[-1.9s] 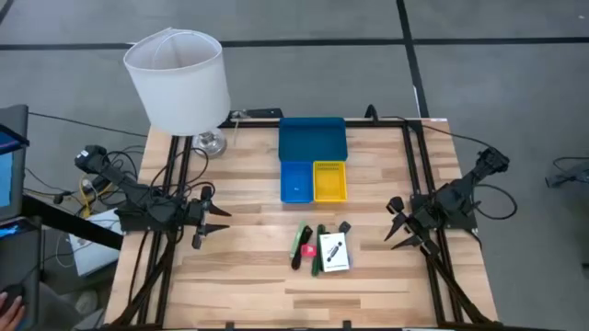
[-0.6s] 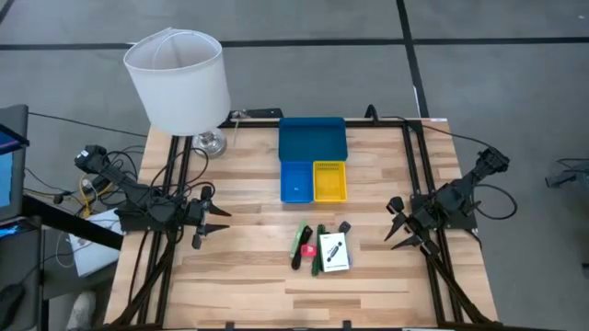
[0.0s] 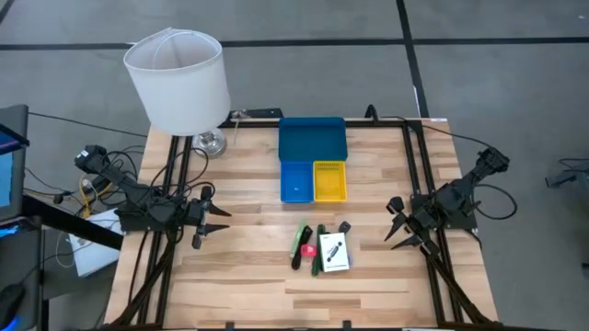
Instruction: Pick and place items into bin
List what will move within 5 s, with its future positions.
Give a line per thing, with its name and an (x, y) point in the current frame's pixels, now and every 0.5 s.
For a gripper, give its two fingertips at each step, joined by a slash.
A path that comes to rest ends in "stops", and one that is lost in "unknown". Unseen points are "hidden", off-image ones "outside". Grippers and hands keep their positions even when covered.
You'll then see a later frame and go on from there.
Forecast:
robot's left gripper: (232, 217)/(230, 226) (232, 217)/(230, 226) (229, 203)/(229, 213) (198, 193)/(191, 202) (255, 199)/(255, 211) (277, 196)/(281, 203) (286, 221)/(291, 226) (288, 225)/(294, 229) (299, 235)/(305, 239) (302, 234)/(308, 238) (344, 210)/(347, 215)

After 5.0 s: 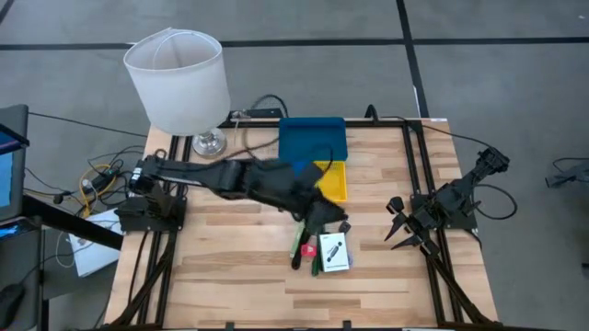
robot's left gripper: (344, 210)/(347, 215) (329, 185)/(333, 191) (308, 201)/(315, 207) (302, 203)/(308, 209) (300, 209)/(307, 215) (300, 221)/(306, 227) stops

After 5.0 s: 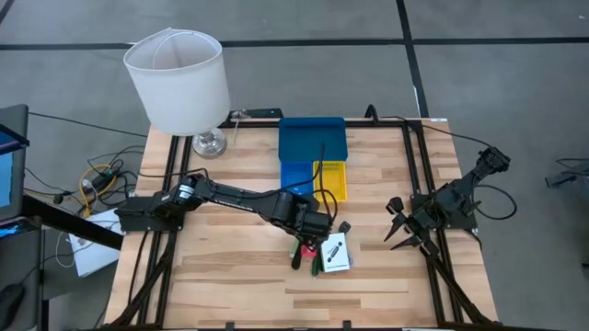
robot's left gripper: (297, 223)/(303, 229) (303, 225)/(310, 231) (301, 231)/(308, 236) (301, 224)/(308, 230) (291, 215)/(298, 221) (303, 215)/(310, 221) (291, 218)/(298, 222) (296, 222)/(302, 227) (303, 231)/(303, 231) (304, 226)/(304, 226) (297, 218)/(297, 218)

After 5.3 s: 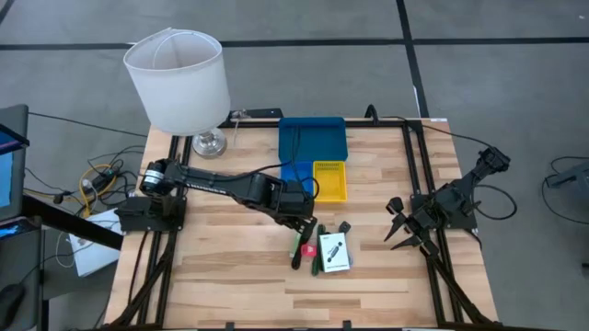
robot's left gripper: (296, 220)/(296, 220) (295, 217)/(300, 220) (301, 223)/(308, 228) (312, 230)/(317, 233) (304, 229)/(310, 232) (300, 226)/(305, 229) (297, 230)/(302, 233) stops

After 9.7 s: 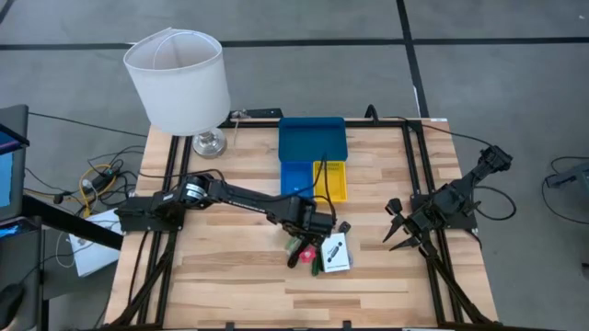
light green packet: (296, 236) (295, 231) (295, 217) (295, 200) (295, 188) (295, 182) stops
robot's left gripper: (298, 229)/(300, 231) (297, 225)/(298, 226) (296, 208)/(298, 209) (297, 191)/(298, 191) (297, 177)/(299, 178) (296, 173)/(297, 173) stops

